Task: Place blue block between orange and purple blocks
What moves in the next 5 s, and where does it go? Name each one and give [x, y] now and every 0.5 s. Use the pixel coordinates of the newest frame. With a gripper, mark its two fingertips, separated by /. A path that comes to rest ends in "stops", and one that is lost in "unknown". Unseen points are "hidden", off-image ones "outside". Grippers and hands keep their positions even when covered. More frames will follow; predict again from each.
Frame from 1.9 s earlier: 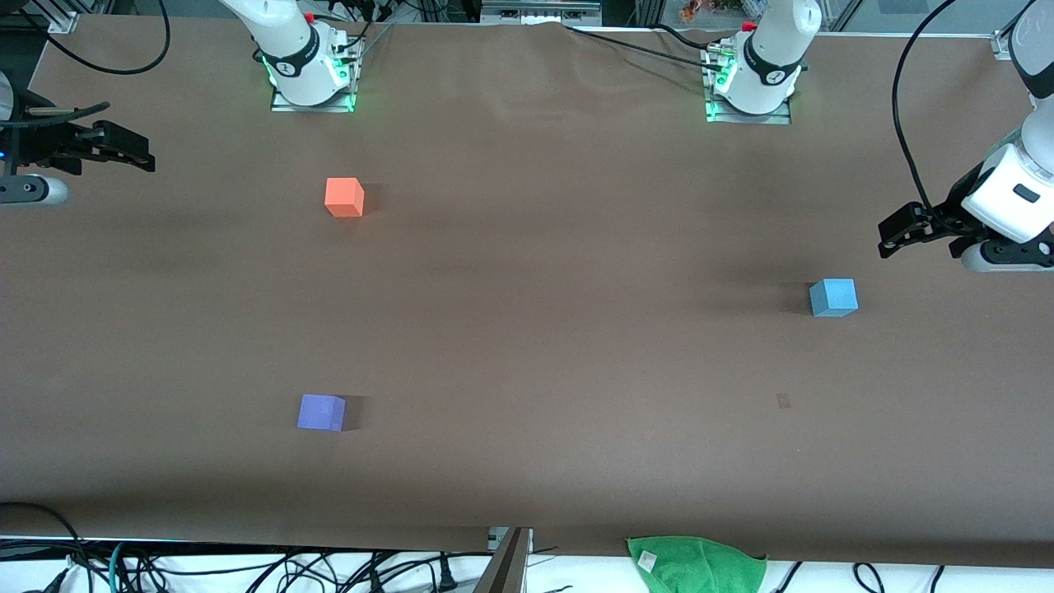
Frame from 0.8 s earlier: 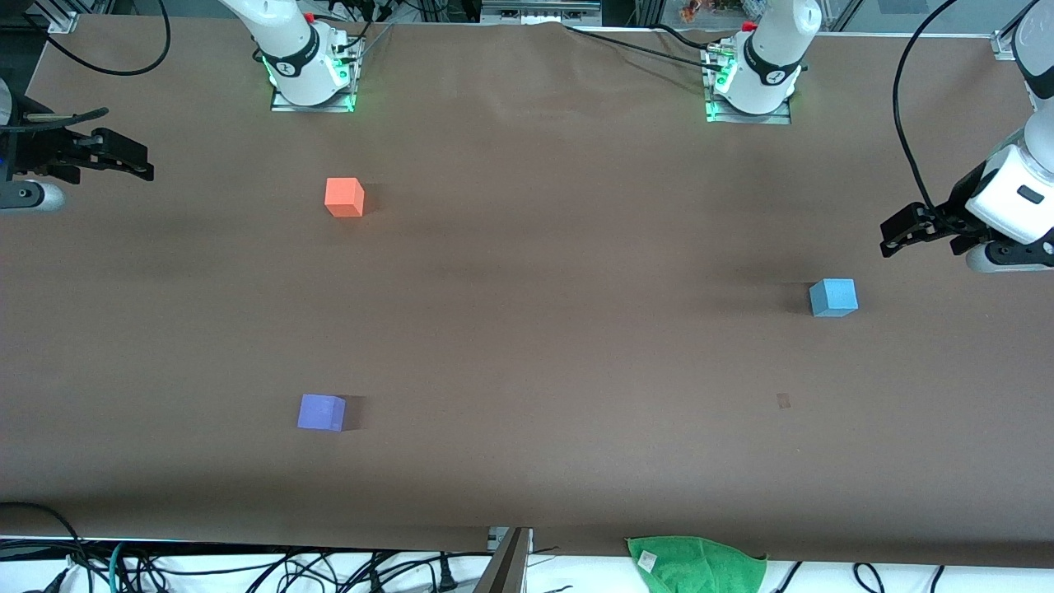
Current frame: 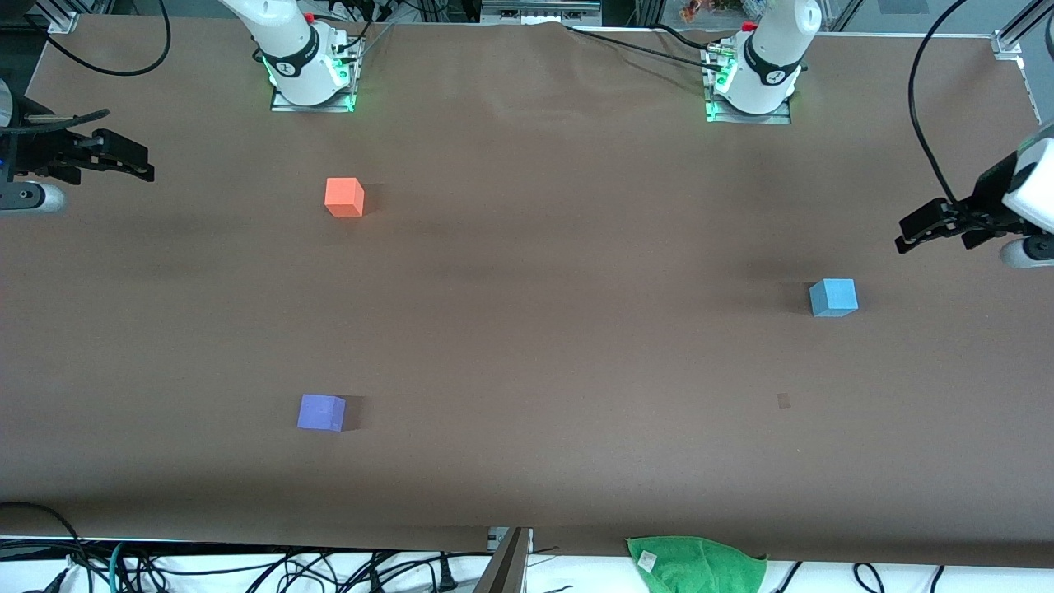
light blue block: [833, 296] [833, 296] [833, 296] [833, 296] [833, 296] [833, 296] [833, 296] [833, 296] [800, 289] hidden hidden
robot's left gripper: [901, 246]/[962, 241] [879, 235]/[940, 233] [842, 247]/[899, 247] [859, 261]/[918, 259] [821, 273]/[872, 276] [833, 295]/[881, 300] [823, 299]/[868, 304] [818, 301]/[850, 303] [801, 294]/[828, 297] [684, 275]/[713, 276] [568, 276]/[594, 278]

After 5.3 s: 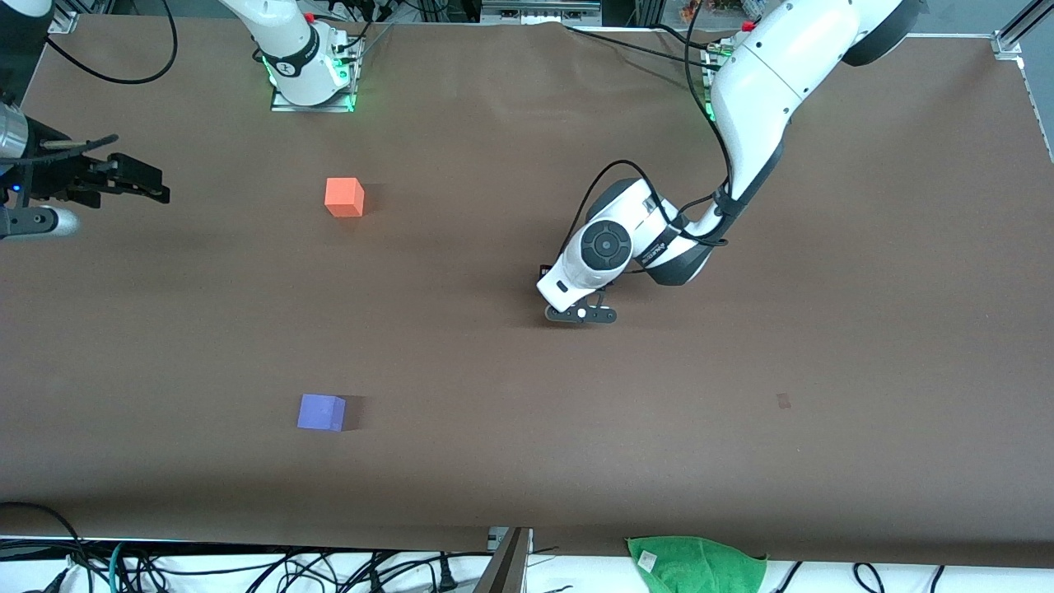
robot's left gripper: [557, 280]/[582, 282] [547, 284]/[588, 285] [578, 309]/[625, 305] [680, 352]/[731, 342] [758, 342]/[818, 344] [872, 289]/[939, 296] [886, 240]/[952, 247] [900, 229]/[968, 235] [916, 229]/[985, 234] [920, 221]/[990, 226] [926, 219]/[996, 224]
robot's right gripper: [101, 200]/[165, 196] [116, 215]/[177, 211] [166, 227]/[226, 219] [295, 241]/[353, 239] [436, 258]/[486, 265] [503, 271]/[549, 276] [532, 271]/[577, 276] [541, 277]/[584, 279] [545, 274]/[587, 275] [544, 277]/[586, 277] [550, 282]/[576, 281]

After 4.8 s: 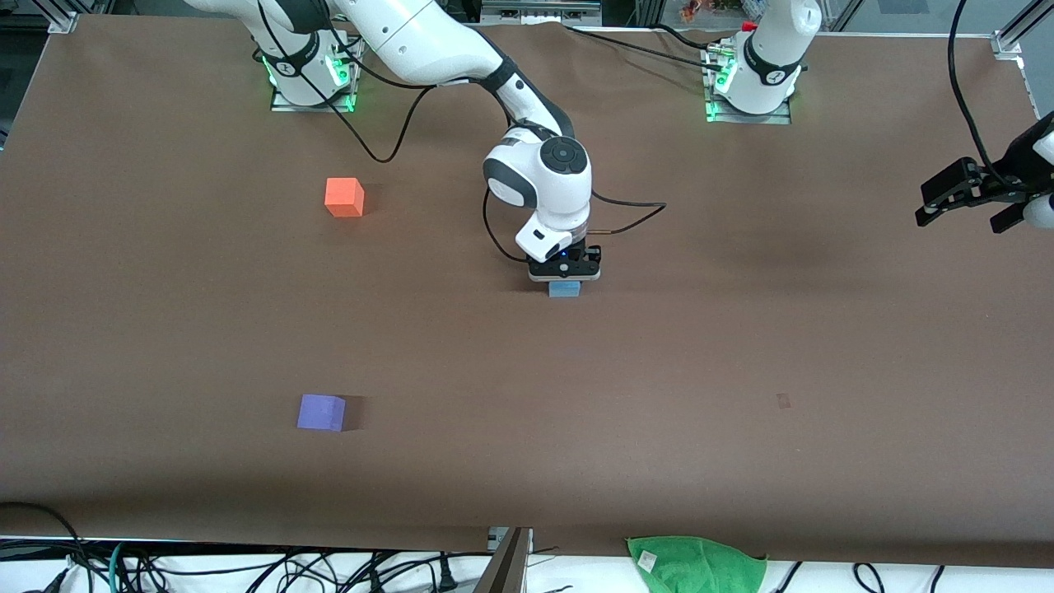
light blue block: [563, 278] [558, 290] [471, 295] [382, 301] [333, 290] [327, 287] [331, 293] stops
robot's right gripper: [546, 280]/[580, 280] [546, 292]/[571, 292] [470, 303]/[498, 304] [368, 302]/[397, 303] [313, 291]/[340, 291] [313, 288]/[338, 289] [318, 296]/[343, 297] [313, 298]/[349, 298] [299, 293]/[344, 291] [242, 273]/[295, 267] [185, 245]/[245, 238]

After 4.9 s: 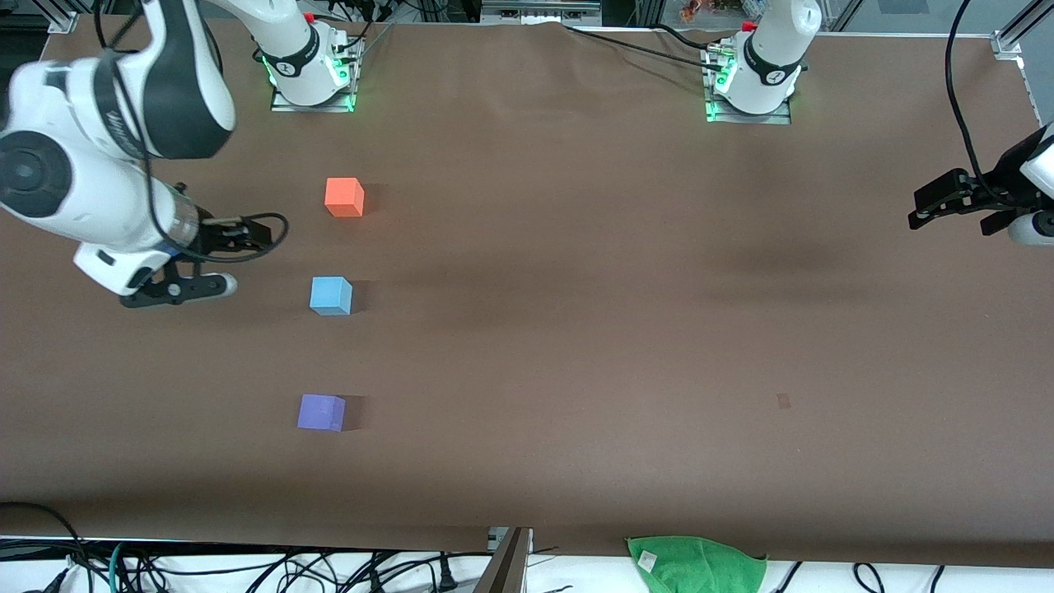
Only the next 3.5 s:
robot's right gripper: [202, 255]/[260, 247] [141, 212]/[205, 206] [123, 182]/[192, 173] [91, 160]/[161, 154] [91, 155]/[161, 149] [97, 159]/[166, 153] stops

